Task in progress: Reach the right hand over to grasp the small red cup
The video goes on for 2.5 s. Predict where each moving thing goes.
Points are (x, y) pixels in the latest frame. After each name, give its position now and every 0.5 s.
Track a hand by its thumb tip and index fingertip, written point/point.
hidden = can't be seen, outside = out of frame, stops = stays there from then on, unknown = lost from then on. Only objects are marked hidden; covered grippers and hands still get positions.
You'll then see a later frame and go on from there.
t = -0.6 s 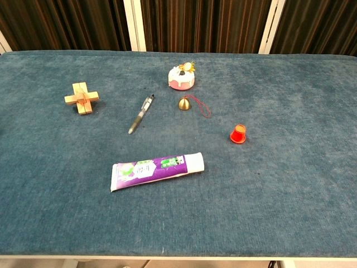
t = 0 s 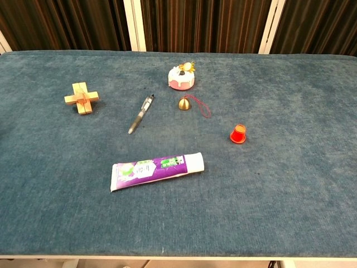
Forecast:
small red cup: (238, 135) (238, 135) (238, 135) (238, 135) (237, 131) (235, 123)
right robot hand: outside (356, 127)/(327, 88) (277, 141)/(254, 109) (247, 145)/(229, 121) (240, 144)/(228, 125) (235, 134)/(229, 119)

